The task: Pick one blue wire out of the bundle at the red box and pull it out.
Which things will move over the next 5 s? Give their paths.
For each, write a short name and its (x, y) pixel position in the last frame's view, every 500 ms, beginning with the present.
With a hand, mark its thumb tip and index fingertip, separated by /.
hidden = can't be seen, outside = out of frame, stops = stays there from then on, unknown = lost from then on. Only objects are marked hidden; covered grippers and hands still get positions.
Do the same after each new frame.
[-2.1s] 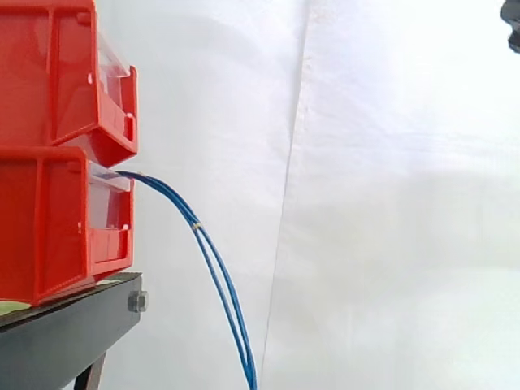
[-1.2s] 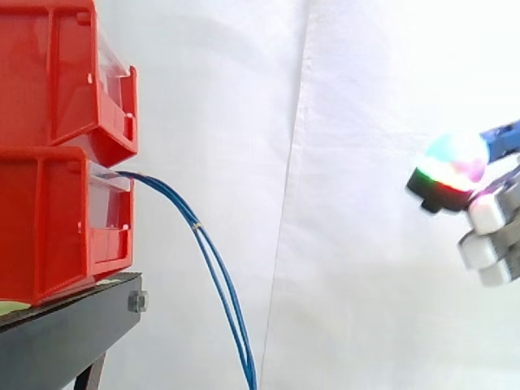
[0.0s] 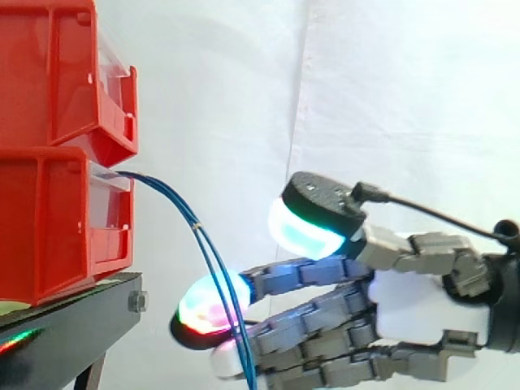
blue wire bundle: (210, 248) (210, 248) (213, 247) (226, 248) (221, 249) (231, 247) (240, 245) (255, 230) (308, 173) (307, 167) (308, 174)
five-fingered robot hand: (286, 241)/(205, 292) (258, 242)/(167, 292) (260, 232)/(180, 275) (253, 213)/(185, 245) (251, 219)/(193, 248) (247, 227)/(204, 246) (243, 232)/(214, 244) (249, 213)/(223, 223) (278, 142)/(252, 152) (285, 143)/(263, 153) (286, 148)/(265, 159)

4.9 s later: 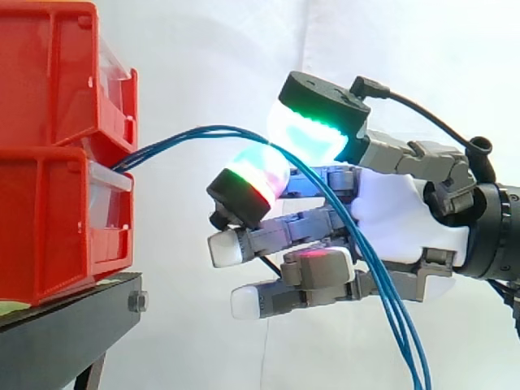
blue wire bundle: (309, 172) (303, 179) (307, 184) (300, 184) (294, 184) (293, 191) (298, 190) (303, 192) (291, 195) (283, 196) (292, 185)
five-fingered robot hand: (286, 147)/(265, 158) (284, 154)/(264, 167) (284, 155)/(265, 168) (286, 162)/(264, 170) (286, 166)/(263, 173) (280, 170)/(259, 180) (279, 163)/(260, 179) (280, 165)/(261, 178) (277, 170)/(253, 179) (283, 156)/(248, 179) (294, 139)/(252, 168)

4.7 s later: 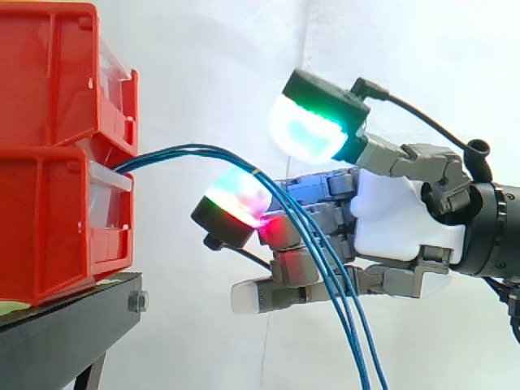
blue wire bundle: (281, 196) (299, 179) (317, 161) (328, 151) (335, 145) (340, 142) (342, 139) (345, 136) (347, 135) (345, 136) (343, 137)
five-fingered robot hand: (287, 146)/(247, 180) (299, 134)/(255, 160) (311, 122)/(263, 141) (313, 114)/(267, 130) (307, 108)/(269, 123) (306, 111)/(271, 120) (302, 112)/(272, 116) (308, 105)/(273, 111) (315, 100)/(274, 109) (309, 103)/(274, 110) (308, 102)/(274, 111)

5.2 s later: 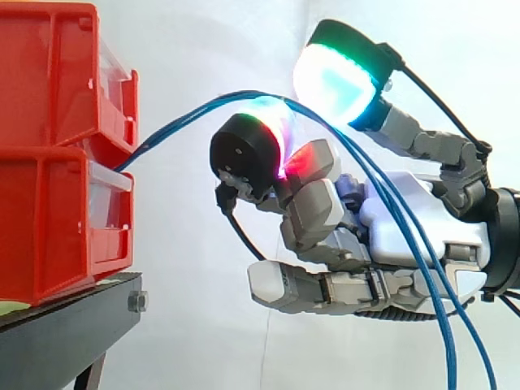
blue wire bundle: (343, 137) (344, 137) (346, 136) (352, 129) (357, 122) (358, 125) (349, 136) (322, 128) (330, 136) (339, 144) (345, 151)
five-fingered robot hand: (310, 101)/(274, 111) (304, 118)/(274, 111) (306, 90)/(275, 110) (319, 93)/(282, 104) (331, 96)/(290, 97) (330, 98)/(293, 97) (326, 115)/(295, 112) (316, 117)/(284, 116) (309, 121)/(287, 125) (302, 126)/(291, 134) (298, 129)/(294, 140)

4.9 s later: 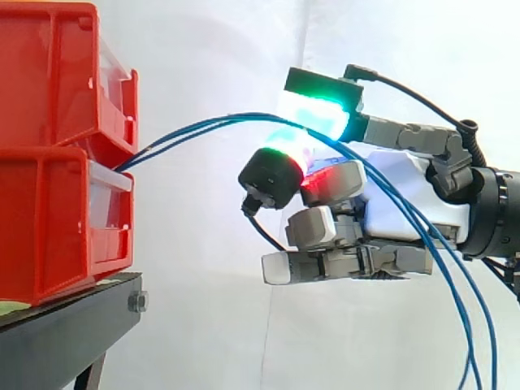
blue wire bundle: (345, 151) (345, 149) (340, 149) (335, 149) (335, 149) (335, 149) (334, 146) (333, 141) (340, 140) (336, 138) (330, 155)
five-fingered robot hand: (297, 129)/(294, 141) (306, 126)/(296, 139) (311, 126)/(294, 138) (311, 124)/(291, 138) (317, 109)/(291, 138) (331, 90)/(291, 139) (330, 105)/(293, 137) (326, 127)/(297, 133) (341, 119)/(298, 131) (332, 125)/(298, 131) (337, 153)/(304, 153)

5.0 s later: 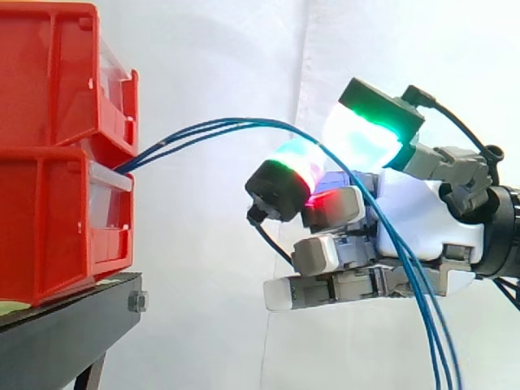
blue wire bundle: (330, 155) (325, 151) (327, 152) (329, 151) (329, 155) (329, 158) (326, 159) (325, 160) (330, 157) (339, 154) (348, 154)
five-fingered robot hand: (337, 153)/(304, 153) (344, 161)/(301, 148) (343, 154)/(302, 149) (337, 149)/(305, 150) (337, 153)/(305, 153) (336, 155)/(305, 155) (334, 157)/(302, 157) (332, 156)/(299, 157) (336, 150)/(302, 155) (340, 143)/(311, 153) (344, 139)/(318, 152)

